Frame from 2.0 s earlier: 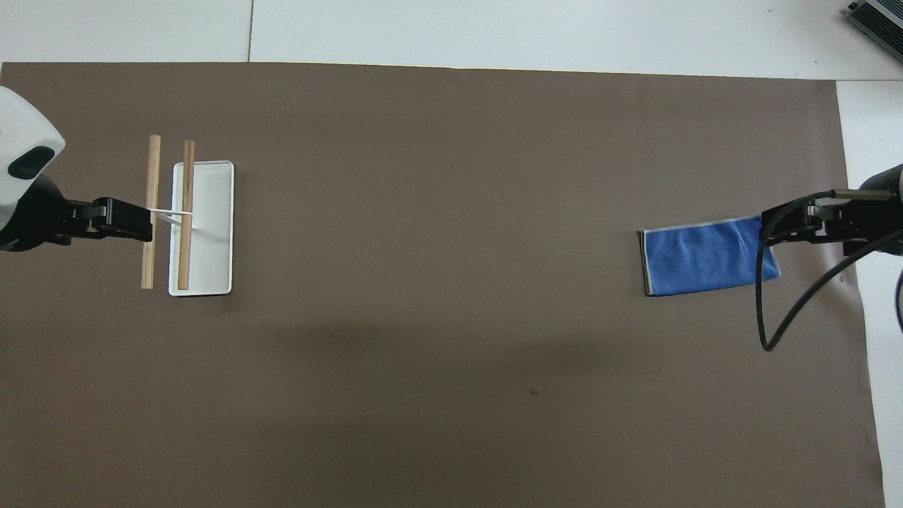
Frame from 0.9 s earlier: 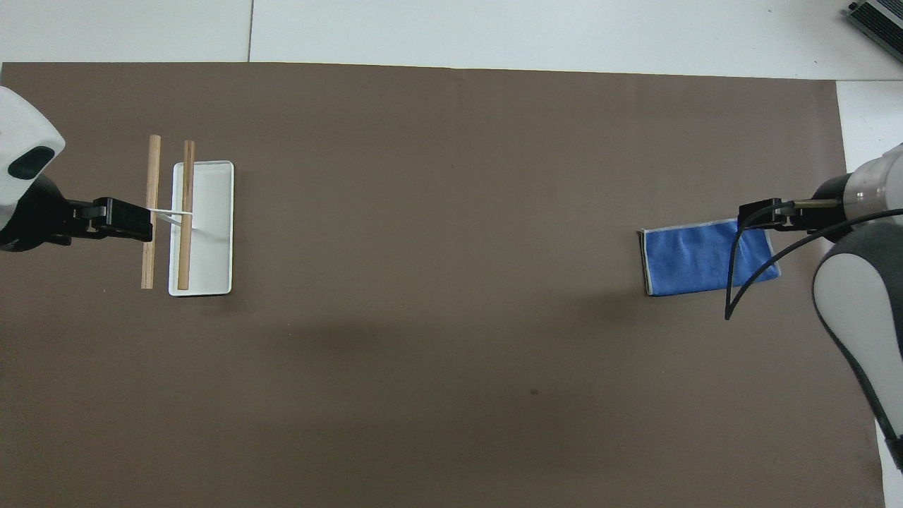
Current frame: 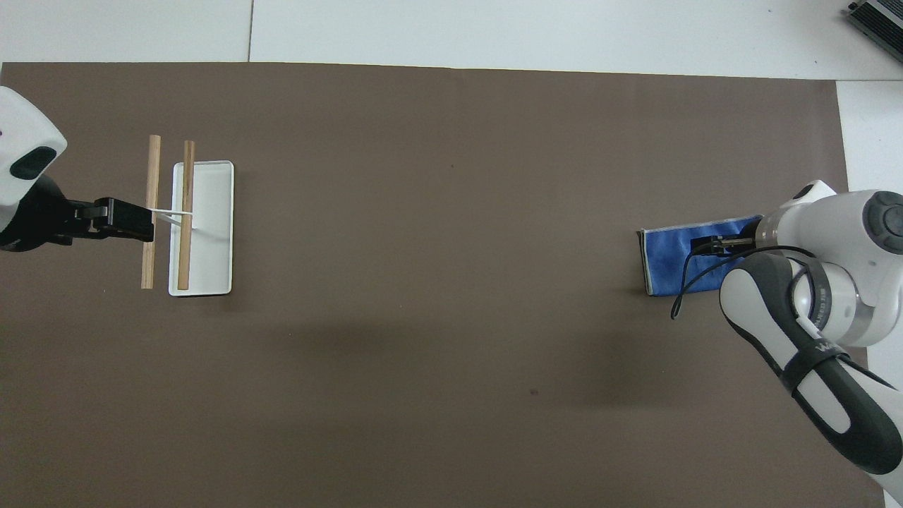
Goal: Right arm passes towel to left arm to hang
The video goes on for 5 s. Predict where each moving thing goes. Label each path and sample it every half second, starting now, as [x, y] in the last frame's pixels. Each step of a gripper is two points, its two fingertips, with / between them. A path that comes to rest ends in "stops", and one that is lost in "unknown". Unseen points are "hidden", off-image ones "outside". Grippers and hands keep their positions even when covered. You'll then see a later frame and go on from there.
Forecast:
blue towel: [708, 257] [708, 257] [694, 253] [639, 247] [550, 250] [495, 253] [443, 263] [415, 278] stops
robot's left gripper: [147, 232]/[71, 236] [147, 232]/[71, 236] [147, 232]/[71, 236] [148, 233]/[72, 237] [160, 248]/[85, 250] [215, 270]/[153, 290] [274, 254]/[228, 295] [361, 248]/[339, 303] [361, 243]/[352, 303] [385, 248]/[381, 312] [390, 253]/[388, 295]
robot's right gripper: [743, 250]/[694, 250] [729, 261]/[684, 261] [708, 260]/[699, 260] [650, 245]/[647, 245] [564, 247]/[562, 247] [512, 253]/[510, 251] [457, 261]/[455, 259] [427, 280]/[424, 277] stops

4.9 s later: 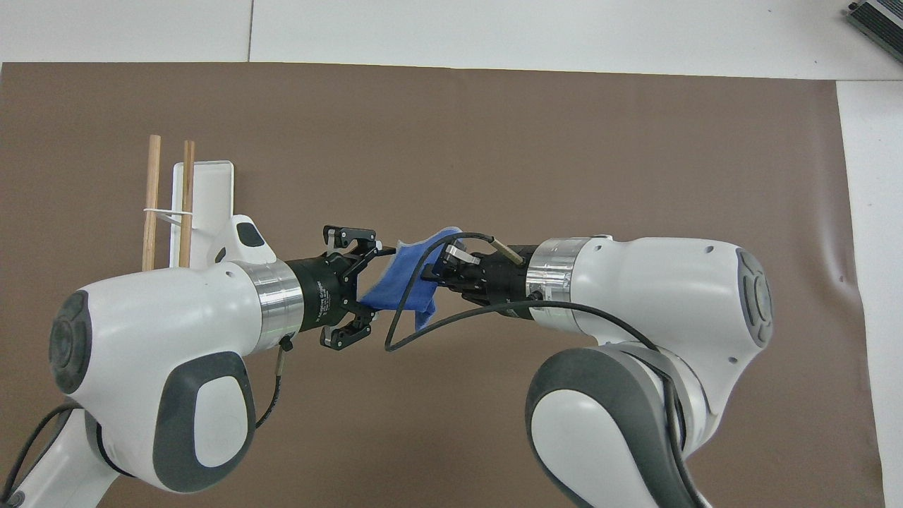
blue towel: [409, 277] [417, 277] [418, 290] [390, 290] [303, 249] [231, 238] [178, 226] [158, 222] [159, 224] [171, 230] [180, 233]
robot's left gripper: [388, 247]/[386, 302] [396, 273]/[395, 280] [397, 278]/[397, 279] [377, 266]/[377, 268] [280, 229]/[280, 230] [198, 210]/[198, 211] [123, 192]/[124, 194] [92, 187]/[92, 188] [92, 208]/[92, 210] [117, 239]/[118, 241] [126, 259]/[126, 262]
robot's right gripper: [430, 275]/[428, 273] [431, 275]/[428, 273] [441, 279]/[425, 266] [537, 268]/[492, 241] [657, 263]/[595, 244] [762, 240]/[688, 226] [775, 234]/[700, 220] [786, 235]/[708, 221] stops

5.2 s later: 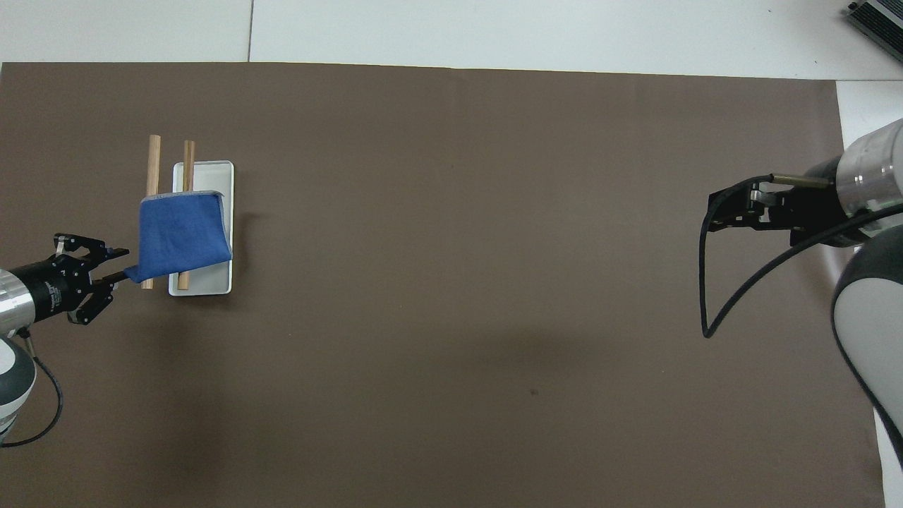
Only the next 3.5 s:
robot's left gripper: [123, 251]/[125, 271] [105, 226]/[113, 267] [77, 191]/[75, 236] [54, 185]/[25, 229] [133, 218]/[76, 240] [98, 242]/[32, 245] [131, 240]/[52, 240] [146, 224]/[70, 226]

